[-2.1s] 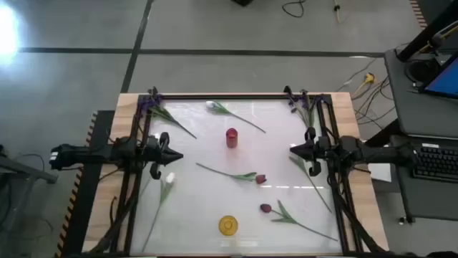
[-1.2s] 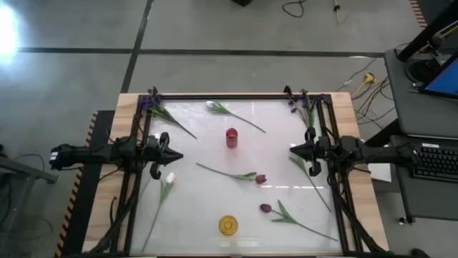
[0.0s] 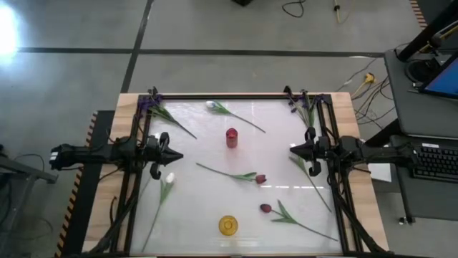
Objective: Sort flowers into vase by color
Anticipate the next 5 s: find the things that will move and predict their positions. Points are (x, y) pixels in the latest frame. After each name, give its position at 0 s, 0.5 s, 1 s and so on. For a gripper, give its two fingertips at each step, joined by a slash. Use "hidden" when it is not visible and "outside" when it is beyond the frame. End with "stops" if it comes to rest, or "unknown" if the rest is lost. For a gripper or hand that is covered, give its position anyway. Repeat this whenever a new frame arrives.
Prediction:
white tulip with green stem: (306, 172) (306, 172) (306, 172) (306, 172) (306, 172) (306, 172) (299, 169) (267, 134) (242, 106) (233, 99) (231, 105)
robot's right gripper: (289, 151)/(289, 151) (291, 149)/(290, 149) (301, 140)/(301, 140) (280, 164)/(280, 163) (303, 166)/(304, 165) (295, 157)/(301, 152) (294, 160)/(295, 159) (250, 125)/(250, 125) (242, 98)/(242, 98) (231, 97)/(231, 96) (230, 99)/(230, 99)

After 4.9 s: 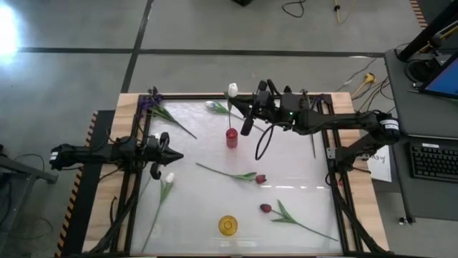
white tulip with green stem: (230, 103) (232, 111) (233, 119) (235, 126) (235, 129) stops
white tulip with green stem: (230, 114) (230, 114) (230, 114) (230, 114) (231, 114) (233, 113) (240, 117) (268, 139) (266, 140) (263, 141) (260, 131)
robot's right gripper: (230, 99)/(230, 99) (231, 106)/(231, 106) (233, 121)/(236, 115) (257, 135)/(260, 127) (260, 133)/(264, 128) (258, 131)/(261, 128) (272, 140)/(272, 140) (296, 164)/(297, 163) (270, 149)/(273, 145) (259, 142)/(263, 137) (259, 137)/(259, 136)

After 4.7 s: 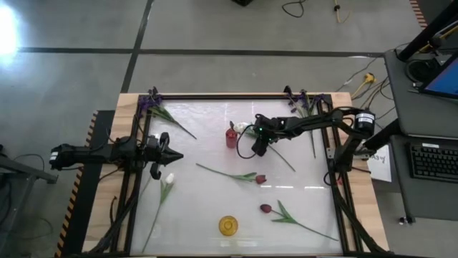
white tulip with green stem: (263, 142) (258, 124) (253, 106) (248, 92) (239, 95) (233, 102) (230, 112) (229, 121) (227, 121) (224, 115) (227, 112)
robot's right gripper: (257, 139)/(260, 135) (261, 132)/(261, 131) (255, 98)/(255, 98) (245, 93)/(245, 93) (238, 96)/(238, 96) (232, 103)/(232, 103) (229, 110)/(230, 107) (231, 113)/(233, 106) (243, 120)/(245, 110) (258, 140)/(259, 129) (257, 182)/(256, 173)

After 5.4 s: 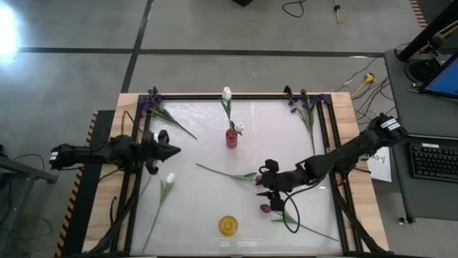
white tulip with green stem: (160, 204) (160, 204) (160, 204) (160, 204) (160, 204) (172, 197) (201, 179) (227, 176) (248, 173) (252, 156) (256, 138)
robot's left gripper: (180, 150)/(180, 150) (176, 148)/(176, 148) (197, 180)/(197, 180) (168, 195)/(170, 198) (159, 188)/(167, 194) (170, 189)/(172, 191) (209, 171)/(209, 171) (239, 169)/(239, 169) (257, 175)/(257, 175) (258, 175)/(258, 180) (227, 168)/(229, 178)
robot's right gripper: (257, 194)/(256, 186) (257, 193)/(257, 185) (261, 188)/(261, 181) (266, 185)/(265, 178) (269, 186)/(269, 178) (272, 191)/(271, 184) (269, 190)/(268, 184) (250, 185)/(250, 174) (248, 182)/(248, 175) (248, 175)/(248, 175) (254, 142)/(254, 142)

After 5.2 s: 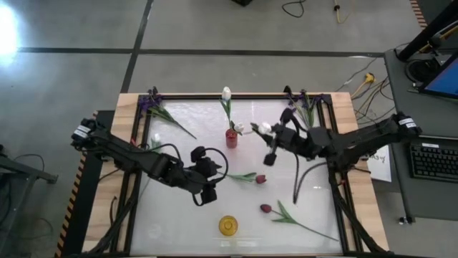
white tulip with green stem: (258, 131) (255, 109) (252, 106) (250, 107) (245, 111) (241, 118) stops
white tulip with green stem: (153, 161) (153, 161) (153, 161) (153, 161) (153, 161) (153, 161) (153, 161) (153, 161) (153, 161) (164, 158) (181, 155)
robot's left gripper: (222, 168)/(224, 177) (220, 170)/(222, 178) (220, 169)/(222, 178) (220, 169)/(222, 178) (213, 164)/(216, 173) (170, 157)/(176, 164) (151, 158)/(162, 163) (155, 146)/(163, 150) (151, 149)/(159, 153) (159, 150)/(164, 152) (178, 139)/(178, 140)
robot's right gripper: (252, 127)/(252, 127) (251, 101)/(252, 101) (245, 105)/(245, 105) (247, 103)/(247, 103) (241, 108)/(241, 108) (238, 116)/(240, 113) (254, 120)/(257, 111) (261, 133)/(263, 123) (263, 145)/(264, 134) stops

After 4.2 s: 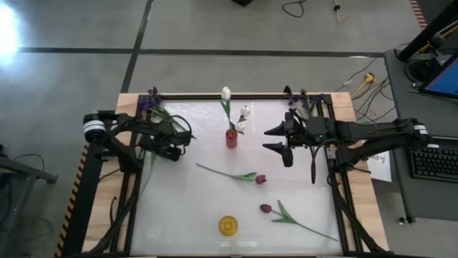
white tulip with green stem: (153, 161) (171, 157) (188, 153) (212, 166) (239, 180) (247, 177) (252, 158) (250, 144) (247, 132) (244, 120) (240, 121)
robot's left gripper: (153, 152)/(161, 155) (166, 148)/(167, 148) (192, 138)/(192, 138) (219, 163)/(219, 163) (246, 180)/(246, 180) (249, 173)/(249, 173) (235, 158)/(238, 165) (217, 156)/(223, 164) stops
robot's right gripper: (263, 144)/(264, 134) (263, 143)/(265, 133) (266, 155)/(265, 144) (252, 181)/(250, 168) (239, 186)/(237, 173) (240, 181)/(239, 176) (244, 162)/(244, 162) (249, 135)/(249, 134) (245, 118)/(245, 118) (239, 120)/(239, 120) (239, 118)/(239, 117)

